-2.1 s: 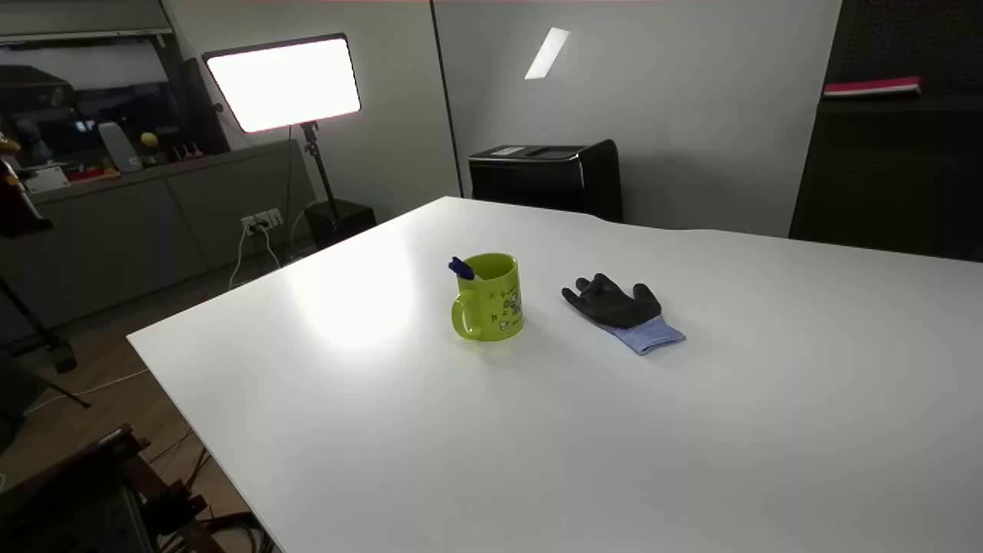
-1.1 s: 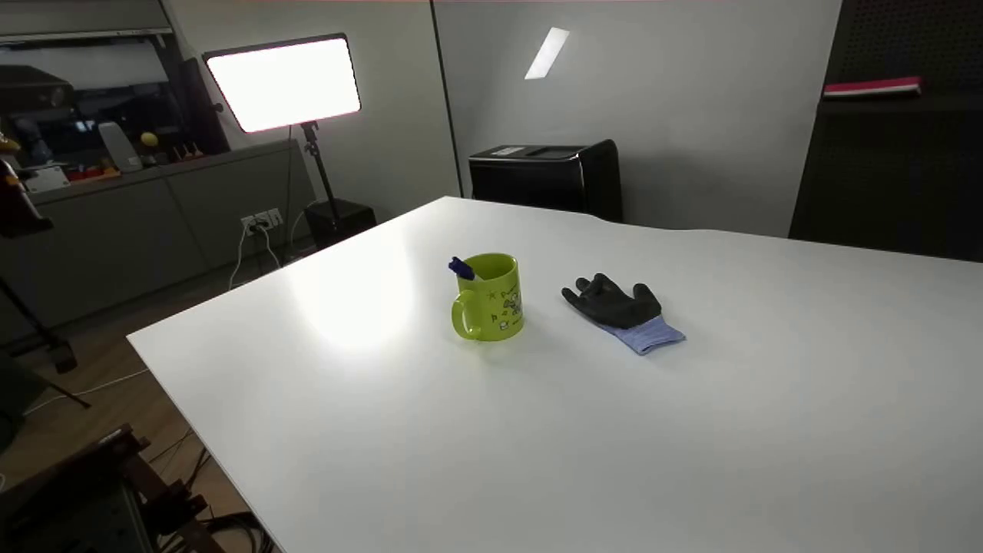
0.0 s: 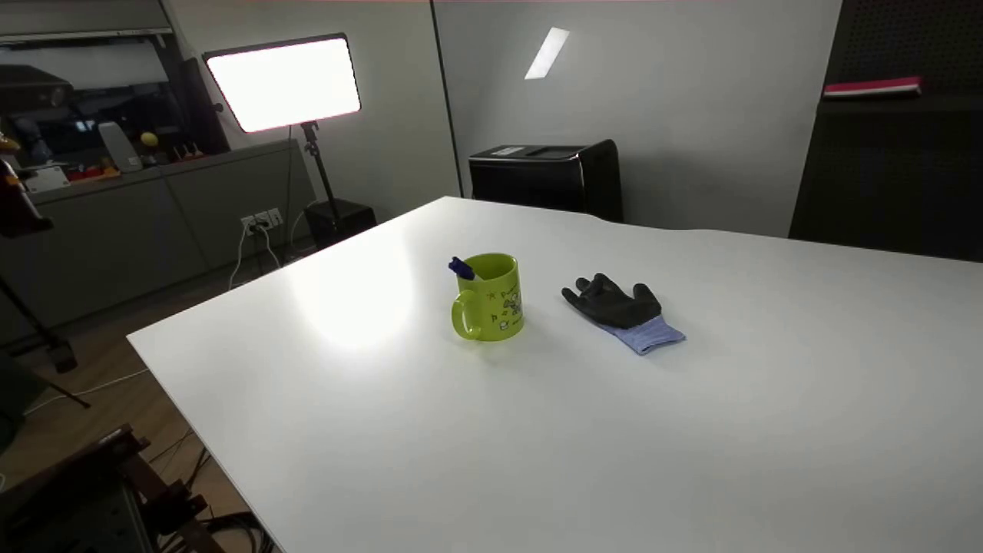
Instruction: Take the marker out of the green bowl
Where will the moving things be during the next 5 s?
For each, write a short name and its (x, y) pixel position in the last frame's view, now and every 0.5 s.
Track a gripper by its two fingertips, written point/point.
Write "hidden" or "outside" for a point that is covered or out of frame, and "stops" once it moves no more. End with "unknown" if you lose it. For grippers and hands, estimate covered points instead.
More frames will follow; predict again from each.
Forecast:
gripper: outside (356, 48)/(289, 50) (387, 113)/(321, 112) (403, 146)/(338, 142) (403, 147)/(337, 143) (402, 153)/(336, 149) (415, 203)/(349, 200) (441, 223)/(376, 219) (476, 241)/(414, 235) (497, 251)/(436, 246) (503, 257)/(443, 253)

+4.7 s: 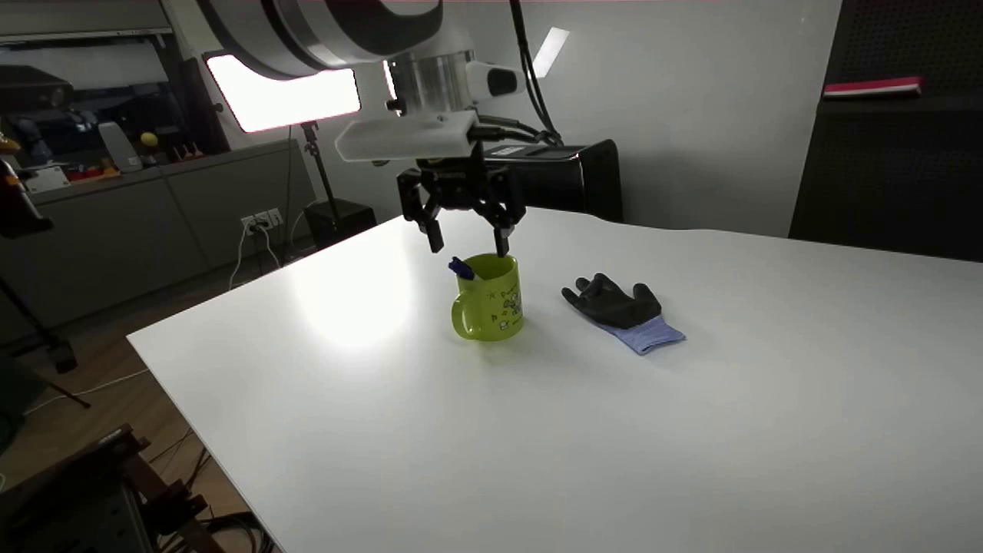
marker with blue cap: (482, 287) (482, 287) (482, 287) (482, 287) (482, 287) (479, 286) (491, 251) (490, 211) (451, 181) (396, 208) (383, 260)
green mug: (488, 296) (488, 296) (488, 296) (488, 296) (488, 296) (484, 295) (497, 285) (507, 280) stops
gripper: (501, 254)/(441, 250) (501, 260)/(443, 255) (501, 264)/(444, 259) (498, 268)/(442, 262) (483, 273)/(442, 269) (470, 277)/(457, 275) (485, 248)/(474, 247) (493, 200)/(481, 200) (442, 153)/(430, 151) (380, 185)/(368, 181) (380, 249)/(369, 245)

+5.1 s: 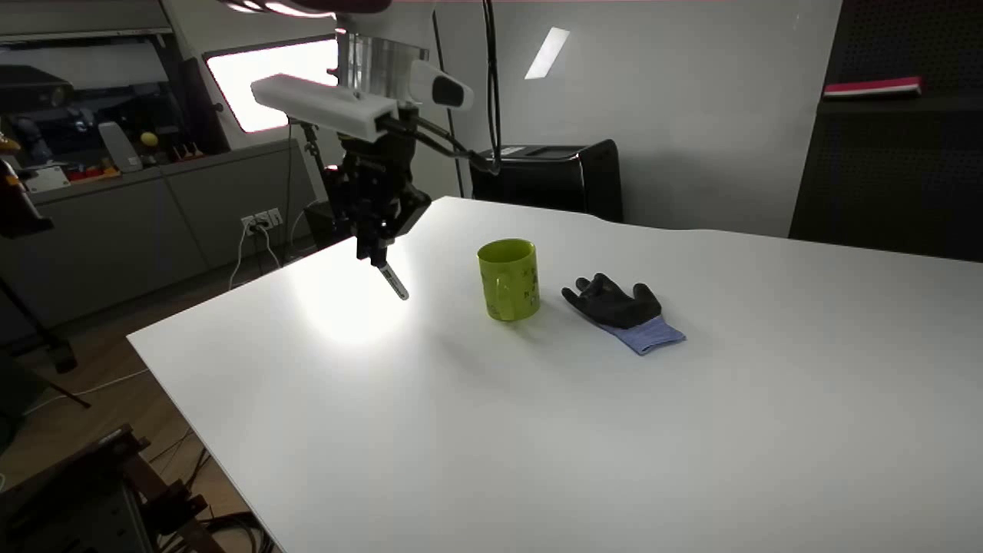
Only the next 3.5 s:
marker with blue cap: (386, 272) (352, 276) (356, 303) (354, 333) (337, 365) (320, 397) (311, 412) (311, 413)
gripper: (378, 263)/(367, 258) (348, 276)/(337, 269) (357, 302)/(345, 293) (356, 339)/(344, 329) (362, 359)/(349, 348) (393, 385)/(353, 358) (452, 338)/(380, 314) (450, 223)/(386, 216)

